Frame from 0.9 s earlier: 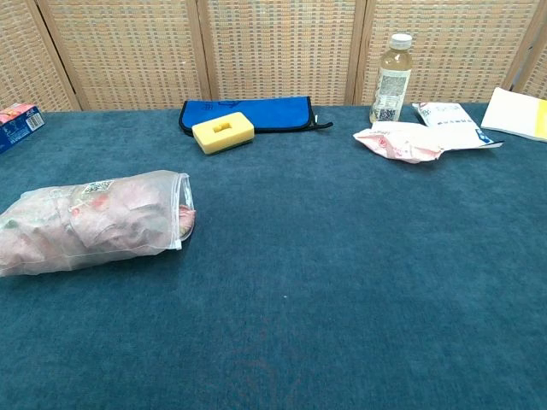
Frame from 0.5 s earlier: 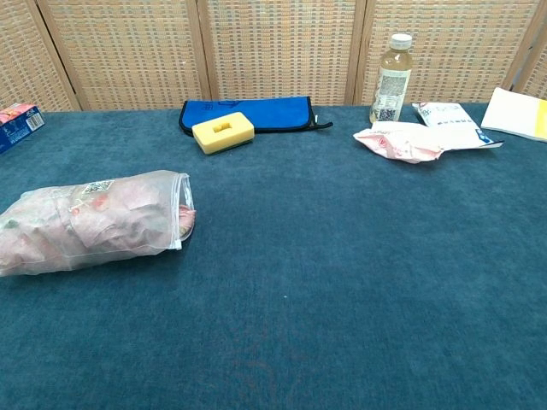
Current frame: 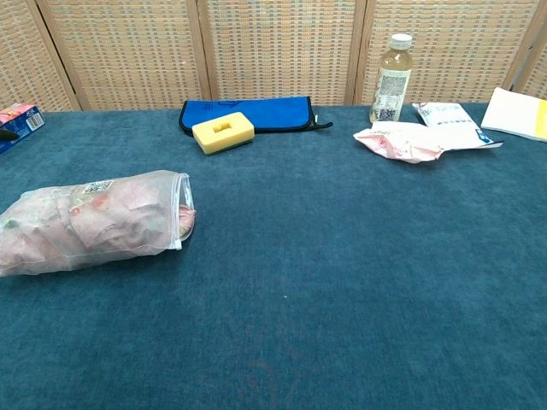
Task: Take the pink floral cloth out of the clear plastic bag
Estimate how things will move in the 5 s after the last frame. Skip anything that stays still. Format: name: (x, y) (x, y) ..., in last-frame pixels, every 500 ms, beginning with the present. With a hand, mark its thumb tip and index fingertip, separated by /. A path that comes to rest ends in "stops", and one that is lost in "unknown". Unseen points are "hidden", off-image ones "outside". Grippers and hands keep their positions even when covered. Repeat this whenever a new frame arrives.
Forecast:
clear plastic zip bag: (94, 224) (93, 226) (95, 229) (142, 165) (254, 130) (351, 107) (387, 91) (397, 82) (406, 83) (394, 96) (347, 158)
pink floral cloth: (94, 225) (93, 228) (95, 230) (143, 166) (253, 132) (347, 111) (380, 95) (391, 87) (399, 87) (390, 98) (348, 159)
left robot hand: (0, 217)/(18, 137) (48, 247)/(78, 166) (83, 247)/(104, 192) (132, 189)/(146, 130) (230, 162)/(242, 95) (317, 146)/(324, 76) (350, 131)/(352, 63) (359, 123)/(359, 54) (368, 125)/(368, 56) (359, 136)/(359, 67) (313, 188)/(319, 124)
right robot hand: outside outside outside outside outside outside (502, 58)/(482, 12) (472, 70)/(451, 22) (448, 83)/(441, 34) (438, 89)/(438, 46) (418, 148)/(407, 113)

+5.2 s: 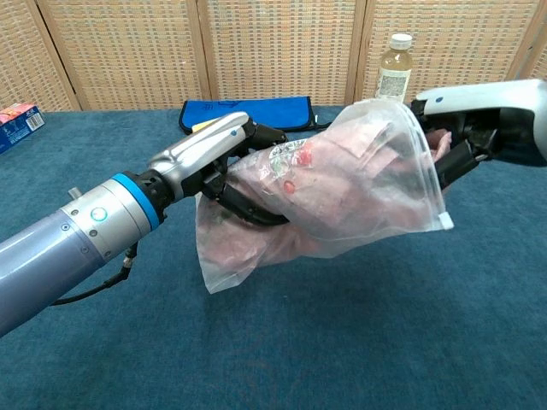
clear plastic zip bag: (322, 193) (339, 237) (341, 238) (343, 239) (344, 238) (344, 236) (340, 233) (290, 206) (149, 171) (70, 163) (72, 177)
pink floral cloth: (325, 194) (344, 236) (347, 238) (349, 238) (351, 236) (351, 234) (351, 231) (356, 208) (396, 176) (405, 201) (402, 219)
left robot hand: (289, 220)/(298, 157) (241, 236)/(270, 134) (203, 219)/(248, 142) (229, 225)/(265, 183) (238, 222)/(263, 200) (238, 217)/(247, 203) (234, 213)/(239, 201) (187, 180)/(190, 169) (77, 133)/(83, 120) outside outside
right robot hand: (400, 191)/(385, 158) (409, 229)/(394, 199) (414, 230)/(399, 200) (418, 232)/(404, 201) (420, 230)/(405, 199) (419, 224)/(406, 196) (417, 222)/(405, 193) (438, 200)/(419, 149) (482, 160)/(457, 117) (494, 165)/(463, 120) outside

